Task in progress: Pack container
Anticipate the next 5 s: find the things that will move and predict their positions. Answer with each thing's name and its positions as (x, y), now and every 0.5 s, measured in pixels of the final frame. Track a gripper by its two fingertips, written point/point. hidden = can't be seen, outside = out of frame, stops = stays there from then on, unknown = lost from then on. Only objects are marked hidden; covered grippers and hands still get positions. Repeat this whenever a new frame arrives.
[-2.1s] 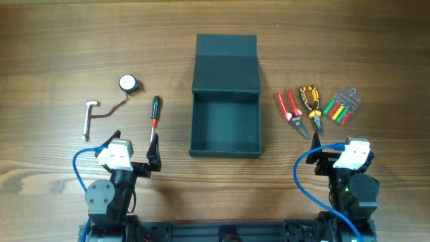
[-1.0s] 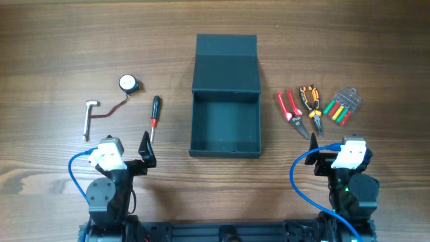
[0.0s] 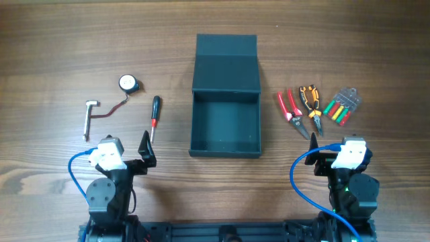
robot's left gripper: (111, 136)/(145, 132) (104, 126)/(140, 123) (105, 96)/(140, 90) (128, 68)/(161, 67) (150, 98)/(178, 96) (144, 103)/(174, 103) (141, 105)/(172, 105) (139, 111)/(168, 109) (137, 99)/(166, 98) (147, 106)/(176, 108) (146, 108)/(174, 108)

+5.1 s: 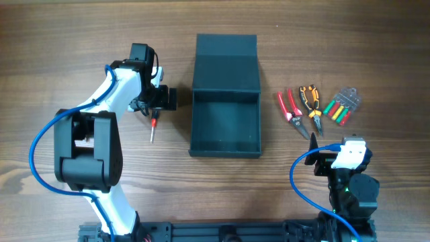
black and red screwdriver: (155, 118) (155, 118) (155, 118) (155, 116) (161, 93) (200, 90) (227, 104) (227, 117) (220, 127) (217, 128) (208, 122)
robot's left gripper: (145, 108)/(174, 107) (144, 111)/(173, 111) (150, 110)/(162, 110) (155, 111)/(157, 111) (154, 77)/(156, 77) (202, 73)/(205, 73) (235, 99)/(238, 99) (230, 111)/(232, 111) (221, 121)/(223, 121) (215, 120)/(221, 120) (213, 117)/(216, 117)

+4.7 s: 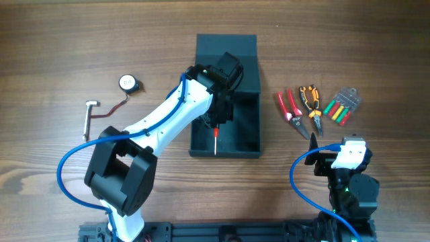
black and red screwdriver: (216, 128) (202, 119) (212, 124) (214, 126) stops
robot's left gripper: (216, 119)/(220, 119) (202, 111)/(205, 111) (211, 115)/(215, 115) (213, 115)/(219, 115) (210, 106)/(226, 107) (133, 71)/(150, 63) (121, 84)/(141, 72) (117, 79)/(141, 67) (122, 90)/(145, 78) (122, 95)/(146, 83) (124, 92)/(142, 84)

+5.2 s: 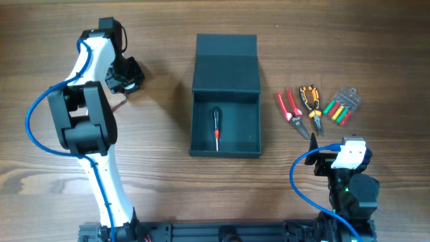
black and red screwdriver: (216, 128) (216, 128) (216, 128) (216, 128) (216, 128) (220, 129) (224, 130) stops
round tape measure with strap: (128, 86) (127, 85) (142, 85) (190, 92) (238, 100) (231, 108) (221, 117) (212, 124) stops
robot's left gripper: (124, 92)/(141, 83) (126, 90)/(140, 84) (120, 78)/(136, 70) (141, 53)/(158, 47) (235, 95)/(255, 99) (227, 107)/(244, 111) (206, 115)/(223, 118) (204, 114)/(226, 117) (97, 89)/(124, 75) (74, 127)/(105, 112) (63, 118)/(95, 109)

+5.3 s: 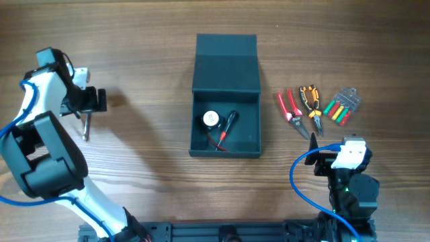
silver L-shaped socket wrench: (89, 120) (90, 119) (91, 119) (92, 119) (91, 119) (84, 112) (92, 73) (165, 67) (212, 77) (218, 94) (225, 112)
robot's left gripper: (74, 112)/(105, 108) (86, 117)/(113, 115) (90, 118)/(109, 116) (88, 120)/(97, 118) (91, 120)/(91, 120) (85, 114)/(85, 114) (93, 73)/(94, 73) (168, 68)/(168, 68) (214, 73)/(214, 73) (242, 95)/(242, 96) (236, 111)/(236, 111)

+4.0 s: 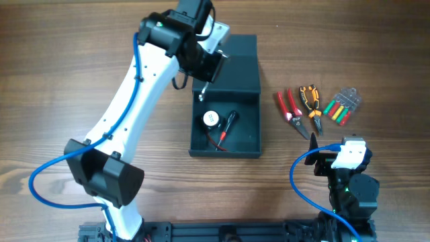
silver L-shaped socket wrench: (212, 77) (218, 94) (225, 112) (229, 121) (233, 129) stops
robot's left gripper: (214, 73)/(214, 73) (242, 95)/(242, 96) (236, 111)/(236, 111) (230, 118)/(230, 118) (226, 118)/(232, 121) (170, 53)/(183, 52) (112, 54)/(144, 39) stops
robot's right gripper: (313, 135)/(350, 135) (313, 135)/(350, 135) (313, 135)/(350, 135) (313, 135)/(350, 135) (313, 135)/(350, 135) (313, 135)/(350, 135) (314, 129)/(353, 128) (317, 90)/(357, 86) (310, 74)/(347, 71) (307, 87)/(340, 86) (334, 88)/(365, 101)

